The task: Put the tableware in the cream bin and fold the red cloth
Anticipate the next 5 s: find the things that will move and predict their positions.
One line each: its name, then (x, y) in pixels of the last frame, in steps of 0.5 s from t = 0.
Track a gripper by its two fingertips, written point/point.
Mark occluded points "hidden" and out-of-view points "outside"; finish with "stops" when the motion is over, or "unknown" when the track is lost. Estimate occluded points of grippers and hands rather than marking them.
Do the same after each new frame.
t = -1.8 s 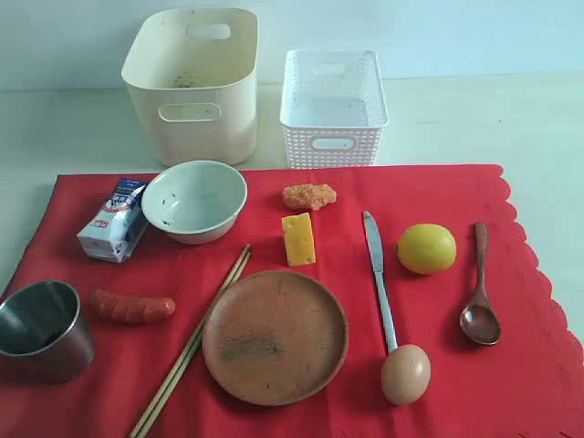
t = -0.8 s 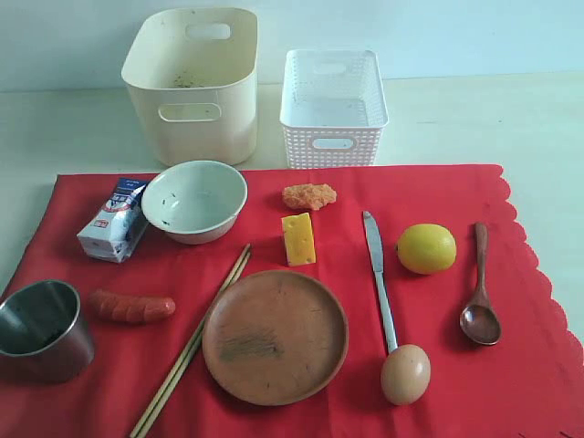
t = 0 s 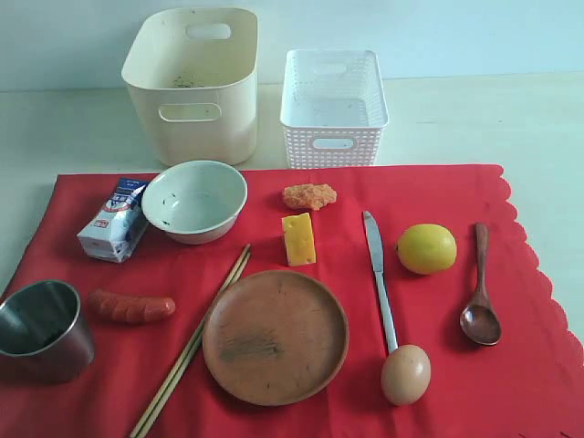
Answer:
yellow lemon: (426, 248) (426, 248) (426, 248) (420, 248) (419, 248) (414, 239) (411, 230) (407, 166) (378, 94) (325, 84) (326, 129)
robot's right gripper: outside (562, 214)/(563, 214) (399, 216)/(460, 205) (399, 255)/(443, 241) (399, 255)/(443, 241) (389, 246)/(437, 230) (386, 243)/(432, 226) (390, 179)/(442, 163) (366, 46)/(422, 34) (301, 89)/(341, 76) (295, 98)/(344, 79)

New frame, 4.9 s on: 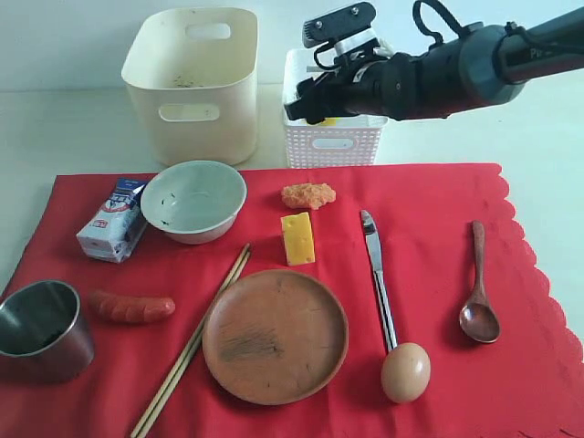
yellow cheese wedge: (298, 239) (298, 239) (298, 239) (298, 239) (298, 239) (298, 239) (298, 239) (292, 203) (288, 136) (321, 73) (323, 89)
robot's right gripper: (299, 100)/(342, 83) (292, 72)/(349, 51) (336, 32)/(343, 29) (338, 151)/(339, 150) (256, 236)/(307, 201) (251, 249)/(299, 214) (279, 250)/(309, 229) (280, 246)/(306, 229) (276, 151)/(306, 135) (315, 59)/(345, 50) (306, 93)/(345, 85)

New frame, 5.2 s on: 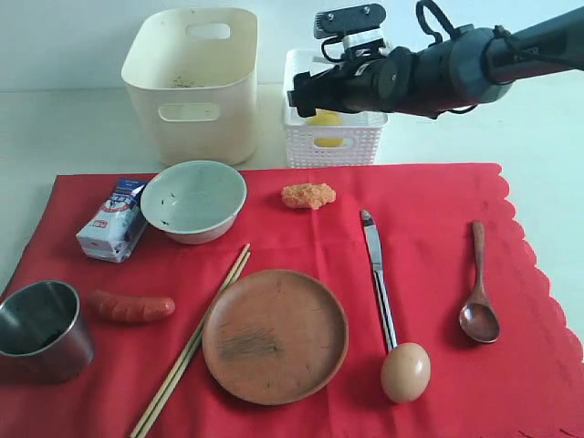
fried chicken piece: (308, 196) (308, 196) hidden hidden hidden hidden (304, 153) (315, 57) (341, 51) (349, 68) (348, 97)
robot's right gripper: (297, 95)/(354, 84) (341, 32)/(366, 28) (366, 143)/(366, 143) (292, 197)/(333, 174) (284, 210)/(322, 181) (291, 210)/(317, 189) (287, 182)/(313, 160) (279, 80)/(315, 60) (331, 68)/(366, 56) (335, 90)/(369, 78) (333, 89)/(373, 75)

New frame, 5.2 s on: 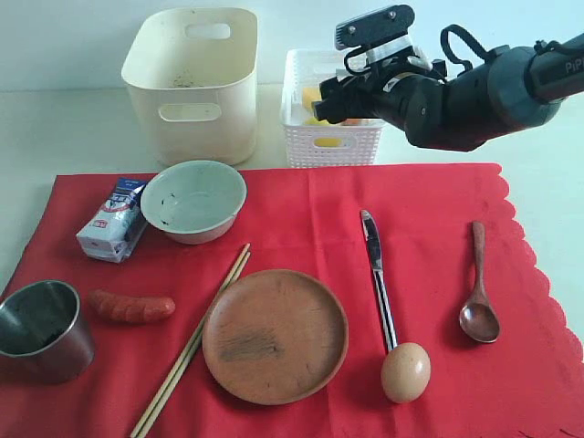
red sausage: (131, 308) (131, 308) (131, 308) (131, 308) (131, 308) (131, 308) (131, 308) (131, 308) hidden hidden (125, 208)
robot's right gripper: (325, 91)/(381, 72) (320, 79)/(385, 56) (319, 92)/(382, 66) (346, 67)/(352, 65) (373, 55)/(373, 55) (325, 97)/(325, 97) (236, 174)/(237, 174) (137, 273)/(141, 269) (108, 331)/(143, 275) (136, 333)/(151, 303) (108, 238)/(130, 208)

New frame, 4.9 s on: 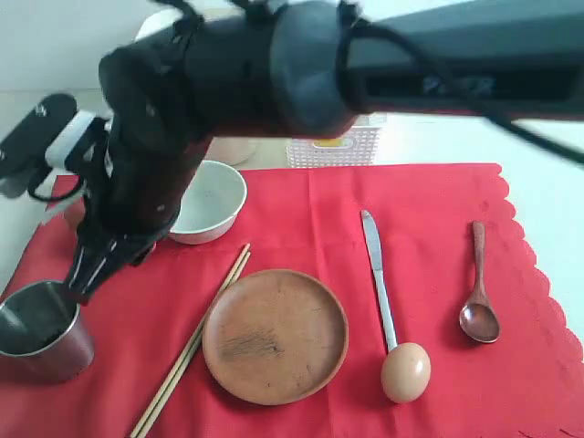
red sausage: (108, 231) (235, 57) (351, 26) (348, 63) (344, 100) (342, 115) stops
robot's right gripper: (108, 264)/(129, 233) (230, 92)/(254, 71) (338, 46)/(363, 32) (325, 104)/(346, 96) (309, 99)/(357, 84) (317, 84)/(360, 71) (362, 45)/(362, 45) (425, 80)/(425, 80) (369, 314)/(423, 288) (379, 369)/(432, 338) (376, 395)/(420, 364)

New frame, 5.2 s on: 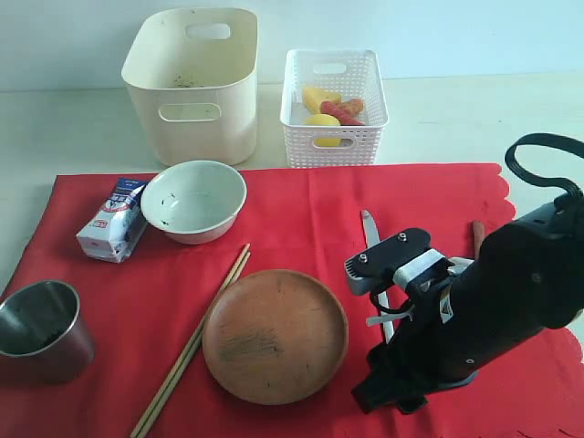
brown egg: hidden hidden (367, 217) hidden hidden hidden hidden hidden (343, 137) hidden hidden
robot's right gripper: (376, 396)/(420, 365) (367, 349)/(412, 316) (315, 214)/(364, 189) (339, 123)/(387, 113) (339, 79)/(381, 72) (324, 94)/(362, 87) (321, 89)/(364, 81) (312, 94)/(377, 82) (259, 116)/(296, 96) (98, 179)/(162, 129) (79, 210)/(129, 157)

